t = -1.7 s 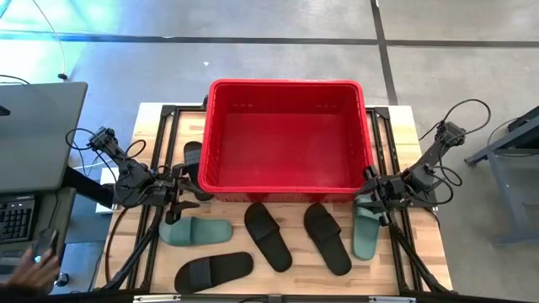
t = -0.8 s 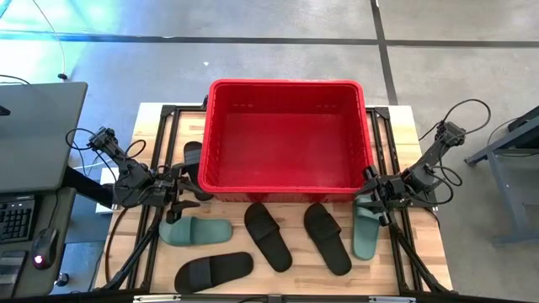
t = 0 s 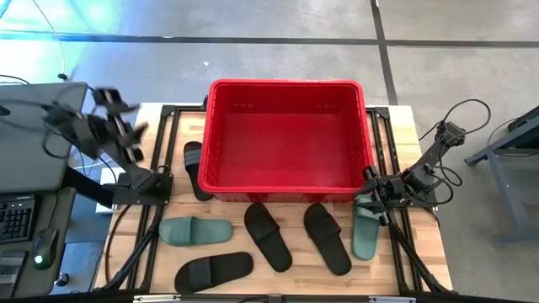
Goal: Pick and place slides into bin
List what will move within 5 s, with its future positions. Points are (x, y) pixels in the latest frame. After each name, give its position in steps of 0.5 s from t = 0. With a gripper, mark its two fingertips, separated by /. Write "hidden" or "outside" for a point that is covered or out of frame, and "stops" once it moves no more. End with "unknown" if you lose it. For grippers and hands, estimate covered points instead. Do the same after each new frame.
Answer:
green slide sandal: (366, 226) (366, 226) (366, 226) (366, 226) (366, 226) (366, 226) (366, 226) (366, 226) (365, 225) (363, 225) (346, 252)
black slide sandal: (327, 238) (327, 238) (327, 238) (327, 238) (327, 238) (327, 238) (327, 238) (327, 238) (327, 238) (327, 238) (316, 244)
robot's left gripper: (142, 104)/(149, 120) (123, 76)/(128, 92) (146, 100)/(149, 116) (166, 141)/(163, 157) (177, 158)/(173, 174) (186, 168)/(182, 183) (198, 180)/(194, 194) (204, 192)/(199, 205) stops
robot's right gripper: (354, 204)/(351, 195) (374, 188)/(370, 178) (391, 166)/(387, 152) (356, 187)/(354, 172) (328, 256)/(328, 245) (363, 246)/(367, 238) (369, 220)/(373, 214) (370, 220)/(374, 213) (369, 215)/(374, 209) (373, 217)/(377, 213) (359, 239)/(359, 239)

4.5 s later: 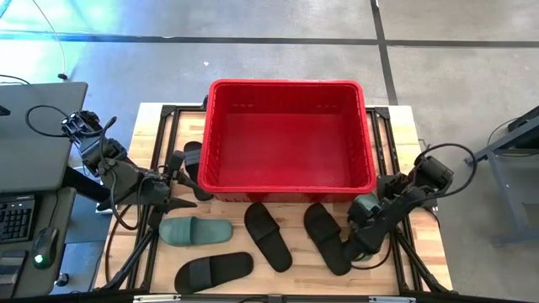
green slide sandal: (363, 225) (346, 252) (319, 214) (304, 161) (315, 122) (328, 133) (328, 137) stops
black slide sandal: (327, 238) (316, 244) (313, 246) stops
robot's left gripper: (205, 192)/(200, 206) (205, 192)/(200, 206) (205, 192)/(200, 206) (205, 192)/(200, 206) (205, 192)/(200, 206) (205, 192)/(200, 206) (205, 192)/(200, 206) (208, 195)/(203, 208) (213, 203)/(209, 217) (197, 227)/(199, 238) (186, 236)/(193, 244)
robot's right gripper: (373, 217)/(377, 213) (359, 239)/(359, 239) (326, 227)/(326, 227) (311, 124)/(311, 124) (327, 107)/(327, 107) (336, 124)/(336, 124) (333, 131)/(335, 128) (333, 134)/(337, 127) (310, 134)/(315, 129) (273, 147)/(276, 139) (273, 167)/(273, 159)

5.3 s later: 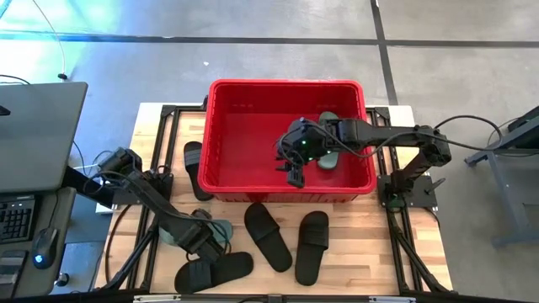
green slide sandal: (195, 231) (195, 231) (195, 231) (200, 228) (229, 212) (258, 196) (281, 132) (302, 136) (306, 137) stops
robot's left gripper: (184, 235)/(192, 242) (177, 228)/(186, 233) (180, 230)/(189, 236) (186, 233)/(186, 233) (220, 236)/(220, 236) (254, 168)/(255, 168) (280, 114)/(280, 114) (301, 121)/(301, 121) (302, 126)/(302, 126) (308, 122)/(309, 129) (318, 126)/(320, 137)
robot's right gripper: (275, 169)/(276, 161) (279, 171)/(280, 163) (281, 172)/(281, 164) (281, 172)/(281, 164) (283, 176)/(283, 169) (326, 209)/(318, 200) (316, 209)/(313, 199) (311, 190)/(312, 181) stops

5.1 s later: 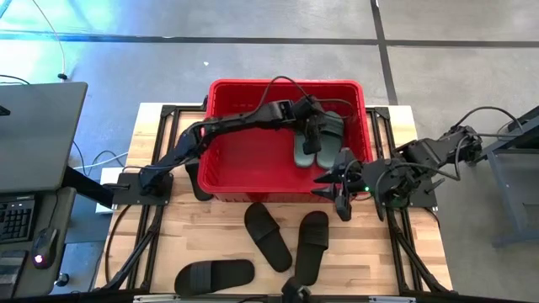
black slide sandal: (312, 247) (312, 247) (312, 247) (312, 247) (311, 244) (311, 240) (310, 243) (310, 246) (303, 254) (289, 246) (274, 184)
robot's left gripper: (321, 124)/(323, 136) (305, 124)/(304, 136) (258, 176)/(256, 186) (251, 207)/(249, 218) (238, 231)/(236, 240) (233, 240)/(230, 249) (235, 237)/(233, 245) (235, 237)/(233, 245) (237, 239)/(235, 247) (238, 246)/(235, 254) (239, 204)/(238, 212)
robot's right gripper: (311, 192)/(312, 183) (315, 216)/(316, 206) (330, 228)/(329, 219) (322, 248)/(320, 238) (318, 245)/(319, 237) (316, 232)/(318, 225) (312, 223)/(314, 216) (317, 222)/(317, 221) (307, 241)/(307, 241) (292, 238)/(292, 238) (281, 159)/(281, 159)

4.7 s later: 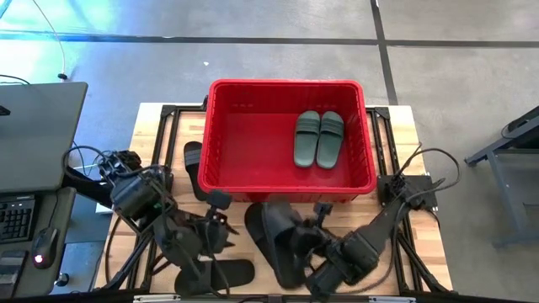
black slide sandal: (283, 243) (268, 144) (245, 130) (245, 139) stops
robot's left gripper: (239, 234)/(236, 242) (238, 186)/(238, 194) (242, 166)/(243, 175) (243, 166)/(244, 174) (243, 167)/(244, 176) (244, 177)/(244, 186) (239, 205)/(237, 214) (236, 206)/(234, 215) (230, 228)/(228, 237) (220, 273)/(220, 281) (219, 286)/(220, 293)
robot's right gripper: (289, 215)/(289, 215) (274, 126)/(274, 126) (246, 115)/(246, 115) (244, 128)/(244, 126) (247, 127)/(247, 119) (240, 131)/(242, 123) (259, 147)/(260, 139) (291, 228)/(286, 219) (285, 250)/(281, 242) (280, 245)/(277, 236) (280, 245)/(277, 236)

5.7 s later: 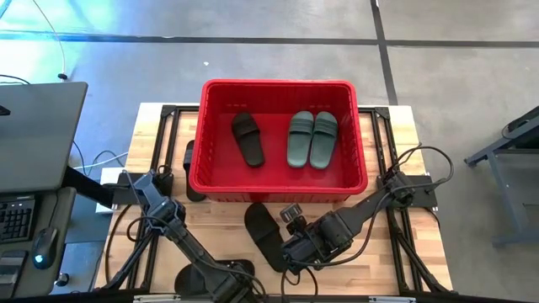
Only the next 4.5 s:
robot's left gripper: (212, 294)/(216, 299) (214, 292)/(219, 296) (206, 290)/(212, 294) (205, 292)/(210, 296) (203, 287)/(208, 290) (210, 273)/(215, 276) (234, 272)/(236, 277) (249, 287)/(250, 294) (235, 278)/(237, 284) (229, 243)/(231, 251)
robot's right gripper: (296, 239)/(291, 231) (296, 239)/(291, 232) (296, 241)/(291, 233) (293, 245)/(287, 237) (293, 252)/(287, 244) (293, 254)/(287, 247) (302, 253)/(296, 245) (305, 254)/(299, 247) (312, 266)/(304, 259) (280, 296)/(273, 289)

